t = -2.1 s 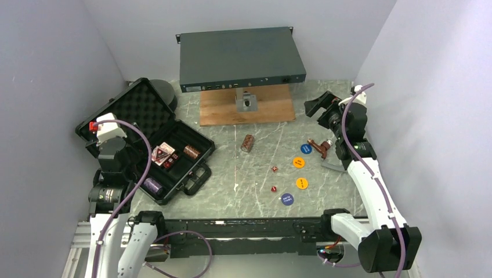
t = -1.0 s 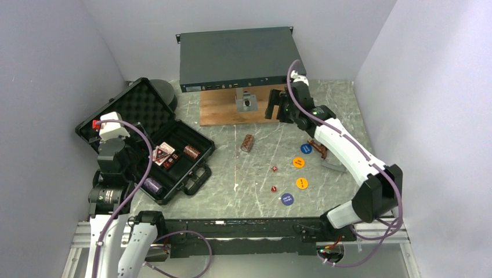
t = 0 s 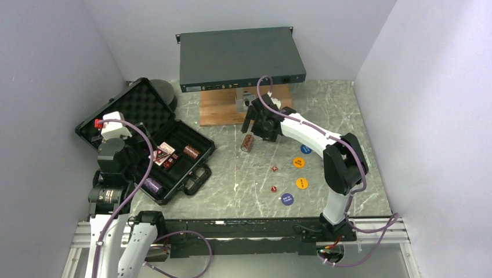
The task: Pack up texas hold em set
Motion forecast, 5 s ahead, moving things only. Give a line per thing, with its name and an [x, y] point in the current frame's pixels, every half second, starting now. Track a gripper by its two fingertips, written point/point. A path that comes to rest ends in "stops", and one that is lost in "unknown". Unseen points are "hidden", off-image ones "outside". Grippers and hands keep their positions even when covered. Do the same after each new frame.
red-brown poker chip stack: [248, 143] [248, 143] [248, 143] [249, 144] [251, 147] [245, 149] [230, 149] [209, 147] [194, 138] hidden hidden
robot's left gripper: [122, 141]/[148, 133] [122, 141]/[148, 133] [122, 141]/[148, 133] [122, 141]/[148, 133] [125, 141]/[151, 133] [134, 136]/[159, 132] [134, 135]/[158, 131] [133, 136]/[156, 132] [129, 137]/[153, 132] [125, 138]/[150, 132] [124, 138]/[149, 132]
robot's right gripper: [244, 131]/[263, 138] [244, 136]/[258, 143] [244, 140]/[255, 145] [245, 141]/[251, 144] [249, 148]/[256, 150] [241, 149]/[247, 148] [223, 151]/[229, 148] [209, 153]/[214, 147] [190, 141]/[195, 135] [180, 144]/[183, 138] [172, 142]/[176, 136]

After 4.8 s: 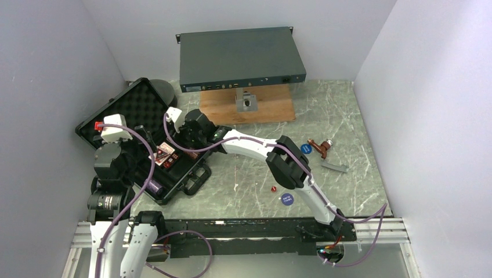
robot's left gripper: [124, 138]/[149, 132] [122, 139]/[147, 132] [122, 139]/[147, 132] [122, 139]/[147, 132] [122, 139]/[147, 132] [122, 139]/[147, 132] [122, 139]/[147, 132] [122, 139]/[147, 132] [123, 139]/[149, 132] [137, 136]/[163, 133] [172, 138]/[194, 144]
robot's right gripper: [173, 142]/[177, 136] [172, 142]/[176, 136] [174, 143]/[178, 137] [175, 144]/[179, 139] [176, 144]/[179, 138] [176, 144]/[180, 138] [177, 145]/[185, 135] [179, 136]/[187, 126] [187, 137]/[197, 127] [209, 143]/[224, 129] [237, 127]/[259, 115]

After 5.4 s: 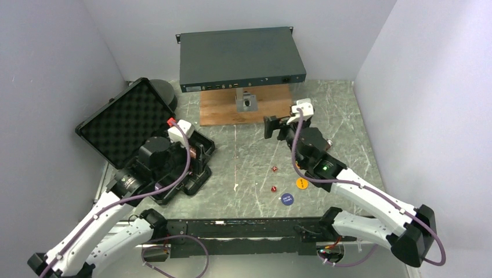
robot's left gripper: [191, 148]/[211, 157] [223, 168]/[240, 178] [247, 172]/[262, 181] [253, 175]/[268, 182] [255, 178]/[270, 184] [257, 179]/[272, 185] [263, 182]/[275, 188] [267, 184]/[277, 189] [268, 185]/[277, 189] [270, 185]/[277, 189] [273, 188]/[274, 188]
robot's right gripper: [265, 116]/[289, 111] [280, 112]/[305, 112] [286, 111]/[311, 113] [288, 110]/[313, 113] [288, 113]/[313, 116] stops

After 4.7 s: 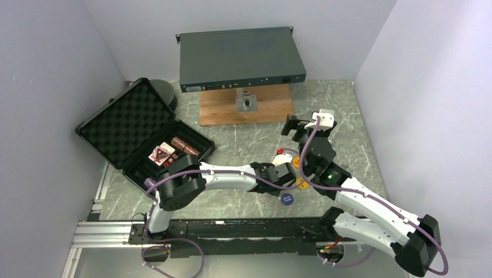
robot's left gripper: [271, 186]/[277, 189] [273, 188]/[274, 188] [270, 188]/[271, 188] [263, 185]/[264, 185] [253, 176]/[254, 176] [232, 167]/[233, 167] [202, 165]/[203, 165] [180, 162]/[181, 161] [169, 161]/[170, 161] [162, 159]/[163, 159] [155, 164]/[156, 163]

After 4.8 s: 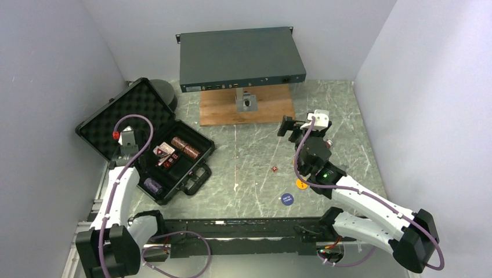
robot's left gripper: [156, 162]/[157, 162] [150, 163]/[151, 162] [159, 157]/[159, 156] [170, 163]/[171, 162] [175, 166]/[176, 166] [170, 167]/[177, 163] [168, 165]/[176, 160] [153, 150]/[171, 144] [150, 155]/[173, 150] [152, 155]/[175, 153] [154, 155]/[177, 154]
robot's right gripper: [285, 115]/[309, 118] [285, 115]/[309, 118] [284, 116]/[309, 119] [282, 118]/[307, 119] [282, 118]/[307, 120] [282, 118]/[306, 120] [282, 118]/[306, 120] [277, 119]/[301, 120] [271, 116]/[295, 116] [272, 120]/[296, 120] [273, 125]/[297, 126]

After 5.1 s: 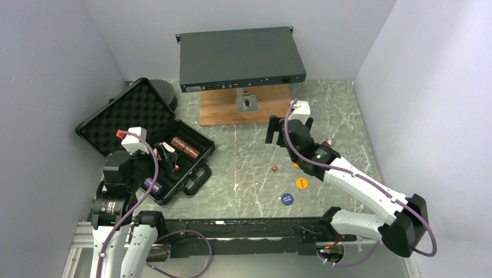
robot's left gripper: [155, 155]/[176, 154] [155, 155]/[176, 154] [155, 155]/[176, 154] [155, 155]/[176, 154] [155, 155]/[176, 154] [155, 155]/[176, 154] [157, 155]/[177, 154] [159, 158]/[179, 156] [140, 158]/[163, 152] [138, 159]/[162, 152] [136, 159]/[160, 151]
robot's right gripper: [269, 129]/[292, 130] [266, 150]/[286, 150] [270, 164]/[286, 167] [273, 166]/[282, 168] [271, 167]/[278, 168] [272, 167]/[276, 167] [267, 160]/[271, 161] [251, 150]/[255, 150] [231, 149]/[234, 148] [216, 147]/[219, 146] [205, 146]/[208, 145]

